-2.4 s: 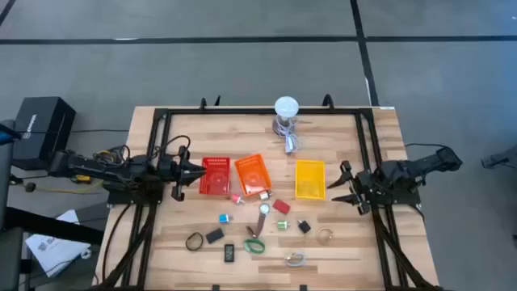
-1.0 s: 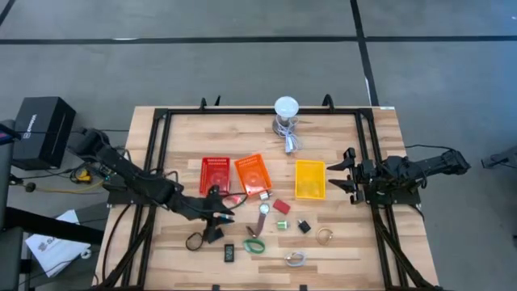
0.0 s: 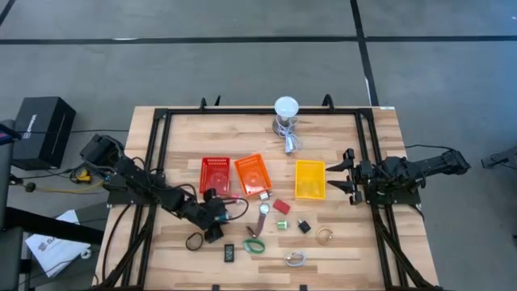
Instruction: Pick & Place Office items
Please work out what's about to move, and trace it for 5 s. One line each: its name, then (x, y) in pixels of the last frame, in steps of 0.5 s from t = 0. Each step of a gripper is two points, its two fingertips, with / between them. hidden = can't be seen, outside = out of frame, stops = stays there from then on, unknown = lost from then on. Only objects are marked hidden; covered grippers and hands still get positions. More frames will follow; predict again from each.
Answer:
blue charger plug: (224, 218) (224, 214) (224, 209) (225, 205) (219, 177) hidden hidden hidden hidden hidden hidden
robot's left gripper: (227, 212)/(228, 223) (223, 211)/(224, 222) (224, 214)/(225, 219) (227, 199)/(228, 206) (218, 171)/(221, 177) (216, 166)/(220, 174) (219, 165)/(223, 173) (225, 164)/(229, 171) stops
robot's right gripper: (327, 181)/(325, 170) (326, 181)/(325, 170) (326, 181)/(325, 170) (326, 181)/(325, 170) (326, 181)/(325, 170) (327, 181)/(325, 170) (325, 182)/(323, 171) (312, 192)/(311, 181) (289, 207)/(288, 196) (280, 207)/(280, 194) (281, 206)/(284, 194)

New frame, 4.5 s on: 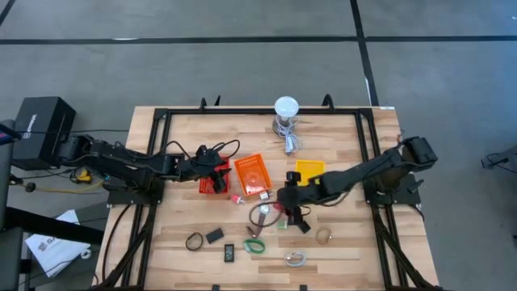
red rectangular block: (281, 207) (281, 207) hidden hidden hidden hidden hidden hidden hidden (250, 176) hidden
robot's right gripper: (280, 207)/(280, 194) (281, 206)/(284, 194) (281, 211)/(284, 199) (280, 211)/(285, 200) (279, 213)/(283, 201) (280, 210)/(283, 201) (278, 208)/(280, 201) (259, 179)/(261, 171) (253, 174)/(256, 166) (251, 180)/(254, 170) (254, 188)/(256, 176)

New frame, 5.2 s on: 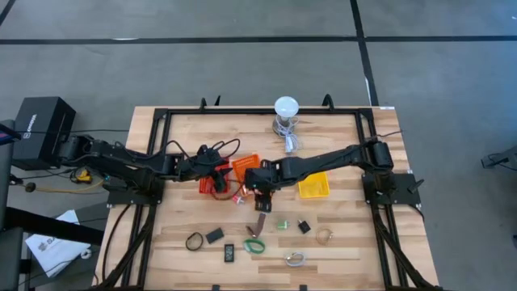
robot's right gripper: (256, 197)/(258, 184) (282, 216)/(282, 203) (310, 218)/(313, 204) (326, 239)/(328, 226) (326, 252)/(326, 238) (324, 251)/(324, 238) (322, 247)/(323, 234) (320, 245)/(322, 233) (322, 244)/(323, 235) (322, 241)/(322, 239) (322, 223)/(322, 223)

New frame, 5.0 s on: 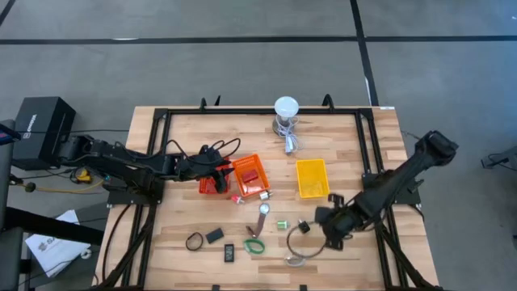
robot's left gripper: (231, 163)/(234, 168) (232, 163)/(235, 168) (232, 163)/(235, 168) (232, 162)/(235, 168) (236, 171)/(238, 177) (242, 200)/(242, 207) (252, 211)/(251, 219) (243, 197)/(242, 210) (238, 194)/(237, 205) (231, 190)/(230, 201) (236, 195)/(234, 206)
robot's right gripper: (322, 223)/(322, 223) (309, 183)/(309, 183) (309, 179)/(310, 177) (305, 179)/(307, 175) (300, 183)/(299, 179) (296, 182)/(296, 177) stops

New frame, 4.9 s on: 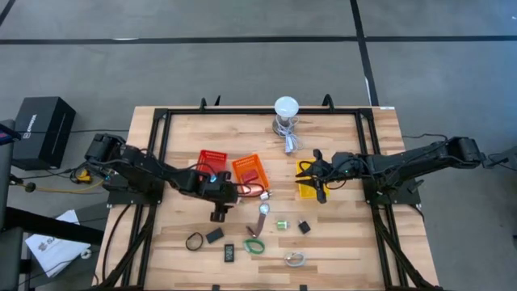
pink charger plug: (237, 199) hidden hidden (223, 188) (212, 176) hidden hidden hidden hidden (206, 173) (206, 173)
robot's left gripper: (235, 195)/(234, 205) (238, 195)/(236, 206) (238, 197)/(237, 204) (222, 183)/(222, 190) (204, 167)/(206, 173) (203, 166)/(206, 173) (212, 163)/(215, 171) (229, 177)/(231, 185) (230, 193)/(231, 202) (233, 203)/(233, 211) (241, 215)/(241, 223)

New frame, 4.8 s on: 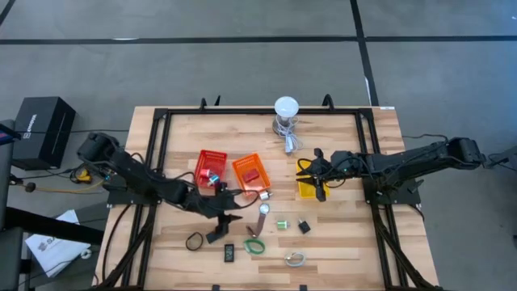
black rectangular block: (215, 235) (215, 235) (215, 235) (218, 231) (225, 221) (233, 211) (240, 201) (245, 194) (251, 186) stops
robot's left gripper: (242, 210)/(242, 218) (236, 219)/(237, 229) (218, 224)/(221, 233) (213, 230)/(216, 243) (214, 229)/(217, 239) (221, 225)/(223, 233) (244, 178)/(246, 186) (252, 175)/(253, 182) (252, 177)/(253, 187) (256, 175)/(257, 185) (256, 176)/(257, 185)

